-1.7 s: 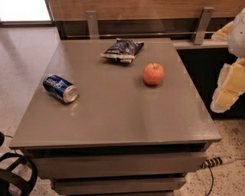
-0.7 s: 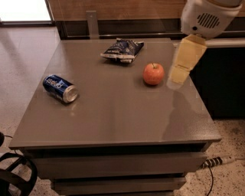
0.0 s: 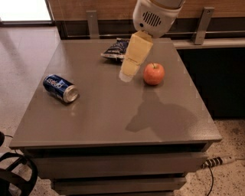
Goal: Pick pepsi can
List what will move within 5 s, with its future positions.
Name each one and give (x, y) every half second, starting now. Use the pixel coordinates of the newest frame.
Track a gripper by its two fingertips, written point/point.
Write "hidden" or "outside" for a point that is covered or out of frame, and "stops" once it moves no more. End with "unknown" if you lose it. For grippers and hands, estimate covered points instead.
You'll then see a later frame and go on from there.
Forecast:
robot gripper with yellow fingers: (125, 80)/(145, 25) (98, 77)/(122, 26) (85, 75)/(109, 26) (76, 74)/(101, 29) (61, 78)/(91, 39) (48, 85)/(82, 48) (40, 94)/(77, 57) (35, 99)/(76, 63) (38, 96)/(82, 65) (41, 97)/(86, 67) (40, 101)/(85, 71)

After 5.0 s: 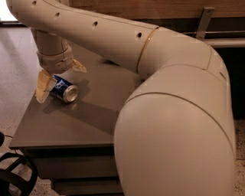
blue pepsi can: (60, 88) (61, 88) (62, 88) (62, 87) (62, 87) (62, 87) (70, 80) (83, 67) (89, 58) (87, 55) (79, 57)
robot gripper with yellow fingers: (40, 101)/(85, 71) (46, 100)/(80, 75) (51, 99)/(75, 80) (55, 98)/(71, 82) (55, 98)/(71, 82) (55, 98)/(71, 82) (63, 89)/(80, 75) (75, 75)/(91, 62) (79, 65)/(94, 53) (77, 63)/(92, 51) (69, 65)/(83, 52)

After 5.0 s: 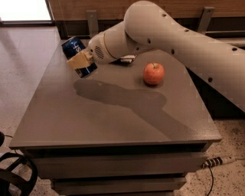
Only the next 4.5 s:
blue pepsi can: (79, 57) (75, 64) (71, 71) (69, 74) (71, 76) (72, 77) (72, 78) (71, 78) (69, 78) (68, 79)
robot gripper with yellow fingers: (69, 65)/(83, 52) (65, 71)/(78, 58) (60, 77)/(73, 64) (58, 81)/(71, 68) (60, 82)/(72, 70) (61, 84)/(74, 72) (60, 84)/(73, 72) (59, 85)/(75, 72) (56, 88)/(80, 71) (53, 92)/(85, 71)

